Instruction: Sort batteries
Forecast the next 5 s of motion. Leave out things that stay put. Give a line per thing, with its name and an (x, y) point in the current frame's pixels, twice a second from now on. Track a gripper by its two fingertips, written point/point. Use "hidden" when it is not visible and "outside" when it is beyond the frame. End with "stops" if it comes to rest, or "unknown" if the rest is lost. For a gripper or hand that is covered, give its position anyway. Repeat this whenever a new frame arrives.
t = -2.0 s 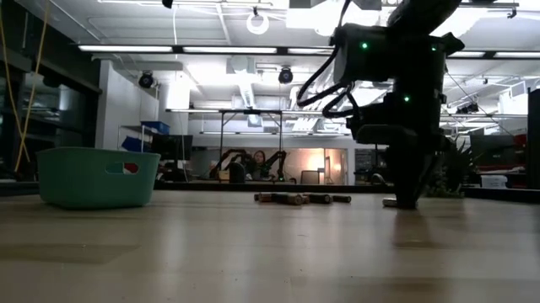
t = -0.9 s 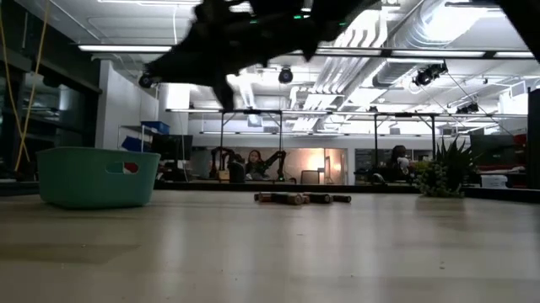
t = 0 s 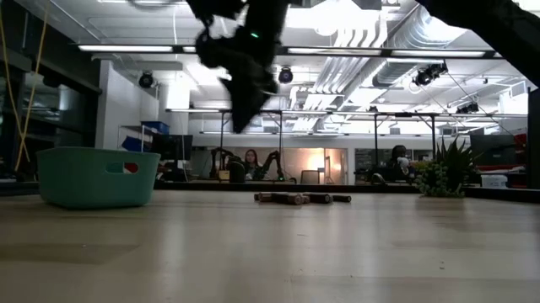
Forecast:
black and copper battery: (265, 197) (265, 197) (265, 197) (264, 197) (260, 185) (270, 127) (280, 69) (272, 29) (251, 3) (287, 30) (316, 51)
slim black and silver battery: (339, 199) (339, 199) (339, 199) (339, 199) (339, 199) (339, 199) (339, 199) (339, 199) (339, 199) (327, 199) (317, 199)
dark grey plastic basket: hidden hidden hidden hidden hidden hidden hidden hidden (466, 168) (423, 176) (389, 183)
robot's left gripper: outside outside (267, 149)/(274, 139) (265, 199)/(275, 196) (251, 207)/(252, 207) (299, 90)/(300, 89) (297, 71)/(297, 71) (271, 26)/(271, 25) (255, 1)/(255, 0) (258, 1)/(258, 0) (337, 68)/(337, 67)
robot's right gripper: (237, 132)/(244, 132) (379, 112)/(384, 113) (415, 84)/(426, 95) (410, 84)/(421, 93) (408, 84)/(419, 93) (401, 61)/(412, 73) outside outside (443, 196)/(443, 196) (371, 139)/(371, 139) (418, 43)/(418, 43)

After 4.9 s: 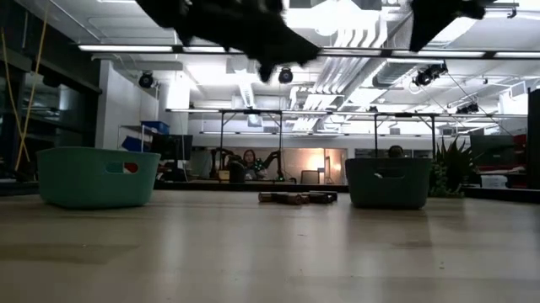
black and copper battery: (273, 197) (273, 197) (273, 197) (273, 197) (274, 172) (304, 117) hidden hidden hidden hidden hidden
black and copper battery: (287, 199) (287, 199) (287, 199) (287, 199) (283, 199) (273, 199) (266, 200) (267, 200) (272, 199) stops
robot's left gripper: (316, 53)/(316, 52) (384, 108)/(389, 101) (287, 142)/(288, 133) (265, 185)/(268, 184) (265, 203)/(266, 203) (294, 104)/(295, 103) (364, 108)/(369, 102) (329, 124)/(330, 113) (327, 150)/(324, 149) (332, 186)/(332, 187) (325, 204)/(323, 206)
robot's right gripper: (413, 54)/(413, 54) (415, 40)/(415, 40) (413, 43)/(413, 43) (411, 42)/(411, 42) (410, 42)/(410, 42) (410, 42)/(410, 42) (407, 41)/(407, 41) (407, 41)/(407, 41) (406, 40)/(406, 40) stops

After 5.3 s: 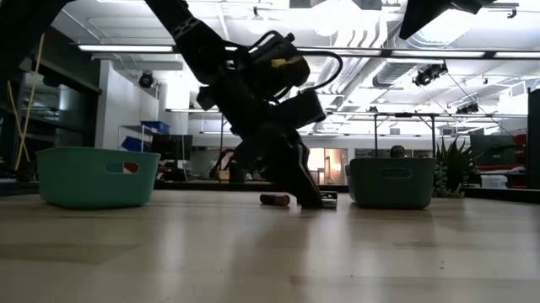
slim black and silver battery: (319, 203) (288, 132) (152, 114) hidden hidden hidden hidden hidden hidden hidden hidden
black and copper battery: (324, 196) (324, 196) (324, 196) (324, 196) (324, 196) (324, 196) (324, 196) (342, 158) (366, 108) (370, 116) hidden
robot's left gripper: (318, 209)/(316, 210) (307, 113)/(307, 113) (162, 115)/(162, 115) (94, 143)/(93, 137) (108, 136)/(108, 120) (141, 107)/(145, 84) (150, 106)/(155, 83) (185, 74)/(188, 47) (201, 71)/(205, 49) (210, 60)/(213, 37) (209, 61)/(212, 37)
robot's right gripper: (403, 38)/(403, 38) (402, 38)/(402, 38) (399, 37)/(399, 37) (373, 39)/(373, 39) (313, 96)/(320, 102) (321, 184)/(326, 186) (325, 199)/(329, 199) (313, 155)/(313, 155) (384, 111)/(385, 112) (373, 122)/(375, 122) (378, 122)/(381, 123)

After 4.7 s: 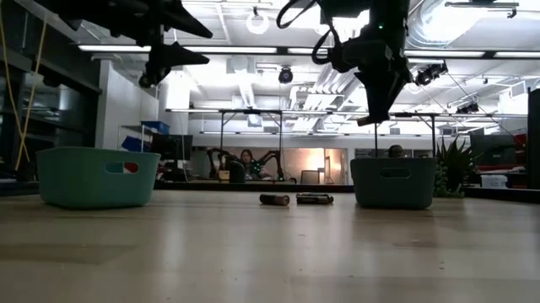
robot's left gripper: (209, 61)/(213, 38) (209, 61)/(212, 37) (209, 61)/(212, 37) (209, 61)/(212, 37) (209, 62)/(213, 39) (218, 72)/(223, 50) (249, 91)/(256, 71) (289, 146)/(303, 138) (289, 200)/(305, 198) (281, 194)/(282, 194) (307, 103)/(307, 103)
robot's right gripper: (376, 123)/(379, 123) (369, 121)/(375, 123) (307, 158)/(318, 160) (316, 200)/(327, 200) (314, 176)/(315, 176) (384, 139)/(384, 140) (353, 133)/(364, 137) (348, 56)/(360, 64) (369, 36)/(381, 44) stops

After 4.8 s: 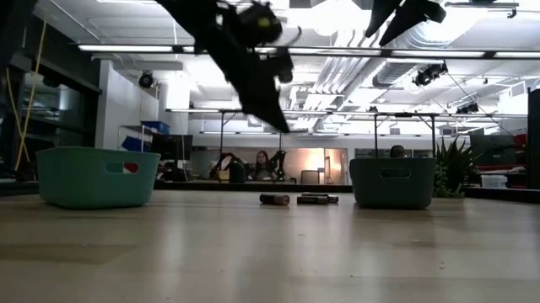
black and copper battery: (274, 199) (274, 199) (274, 199) (274, 199) (274, 199) (274, 199) (310, 152) (347, 105) hidden hidden hidden
black and copper battery: (315, 197) (315, 197) (315, 197) (315, 197) (315, 197) (315, 197) (315, 197) (315, 197) (315, 197) (315, 197) (317, 182)
robot's left gripper: (287, 134)/(287, 134) (360, 124)/(360, 123) (357, 122)/(365, 114) (298, 158)/(298, 155) (258, 206)/(250, 209) (284, 177)/(276, 183) (269, 206)/(267, 207) (353, 107)/(354, 106) (361, 102)/(368, 93) (311, 173)/(314, 170) (299, 210)/(300, 210)

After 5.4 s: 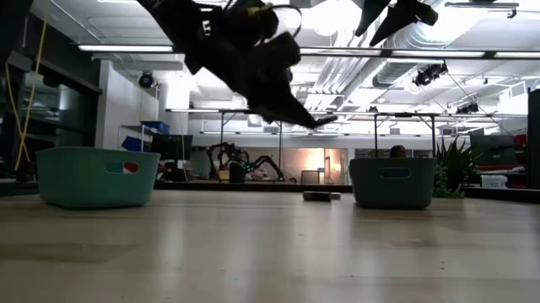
black and copper battery: (317, 196) (325, 195) (332, 194) (337, 194) (342, 194) stops
slim silver battery: (329, 196) (327, 194) (326, 192) (327, 192) (328, 192) (317, 176) (288, 135) (145, 103) hidden hidden hidden
robot's left gripper: (314, 127)/(314, 127) (358, 115)/(362, 110) (295, 80)/(297, 67) (226, 43)/(229, 25) (220, 47)/(225, 30) (220, 47)/(225, 30) outside outside stops
robot's right gripper: (358, 37)/(371, 45) (356, 36)/(368, 44) (329, 77)/(341, 84) (325, 168)/(335, 171) (321, 185)/(326, 185) (330, 202)/(331, 201) (291, 136)/(292, 136) (152, 96)/(152, 96) (113, 87)/(127, 107) (263, 125)/(271, 126) (337, 169)/(347, 169)

